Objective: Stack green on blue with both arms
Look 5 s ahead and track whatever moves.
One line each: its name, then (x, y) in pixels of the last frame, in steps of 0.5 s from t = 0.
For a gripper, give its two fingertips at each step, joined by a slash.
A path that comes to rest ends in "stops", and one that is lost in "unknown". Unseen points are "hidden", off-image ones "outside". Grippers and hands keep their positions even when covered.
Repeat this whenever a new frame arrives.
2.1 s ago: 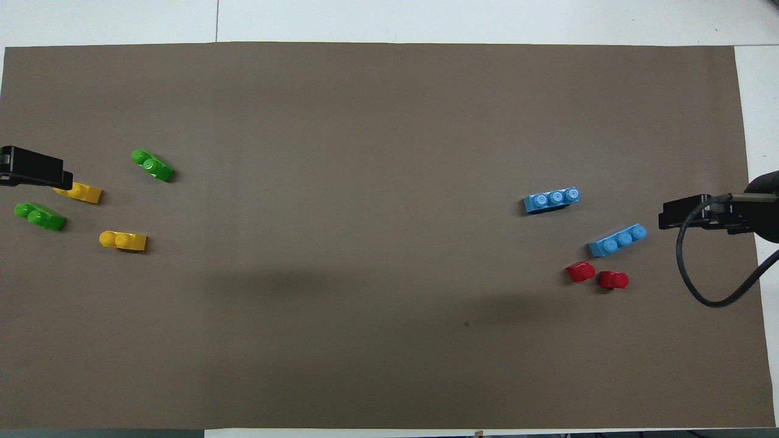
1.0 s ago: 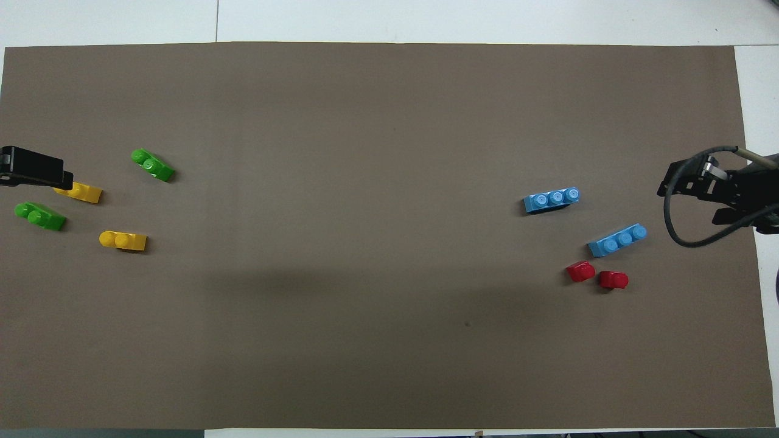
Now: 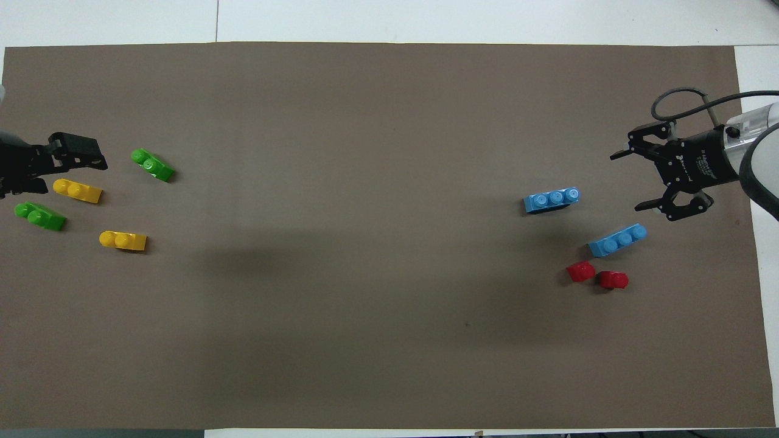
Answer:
green toy brick: (152, 165) (152, 165) (152, 165) (152, 165) (152, 165) (152, 165) (152, 165) (151, 163) (160, 159) (202, 169) (276, 193)
long blue toy brick: (551, 201) (551, 201) (551, 201) (551, 201) (551, 201) (551, 199) (546, 180) (483, 182) (349, 216) (349, 225) (352, 230)
robot's left gripper: (98, 161)/(42, 184) (120, 145)/(76, 175) (134, 140)/(100, 176) (146, 136)/(116, 169) (146, 136)/(119, 169) (148, 140)/(123, 174) (148, 146)/(134, 166) (147, 148)/(139, 160) (141, 143)/(134, 159) (197, 157)/(194, 175) (268, 183)/(269, 201)
robot's right gripper: (636, 204)/(613, 158) (619, 201)/(600, 155) (595, 210)/(577, 168) (583, 213)/(567, 173) (579, 215)/(565, 175) (569, 210)/(560, 185) (562, 182)/(555, 167) (435, 203)/(429, 185) (360, 228)/(360, 210) (367, 234)/(367, 218) (369, 239)/(370, 223)

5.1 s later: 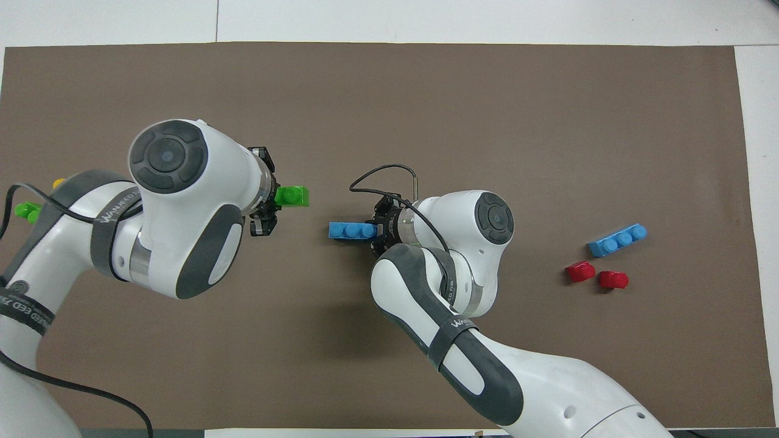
green toy brick: (286, 196) (319, 217) (332, 225) (338, 227) hidden (341, 231) stops
robot's left gripper: (273, 186)/(274, 204) (308, 208)/(309, 225) (319, 215)/(320, 232) (326, 217)/(326, 234) (327, 224)/(327, 240) (317, 206)/(316, 246) (253, 173)/(247, 222) (189, 146)/(170, 194) (126, 138)/(82, 175) (85, 156)/(20, 167) (80, 188)/(12, 189)
robot's right gripper: (368, 240)/(369, 224) (366, 241)/(367, 226) (367, 241)/(367, 226) (366, 241)/(367, 225) (365, 242)/(365, 227) (369, 247)/(369, 218) (403, 233)/(402, 195) (519, 211)/(496, 170) (628, 197)/(580, 177) (705, 207)/(642, 204) (720, 206)/(655, 207)

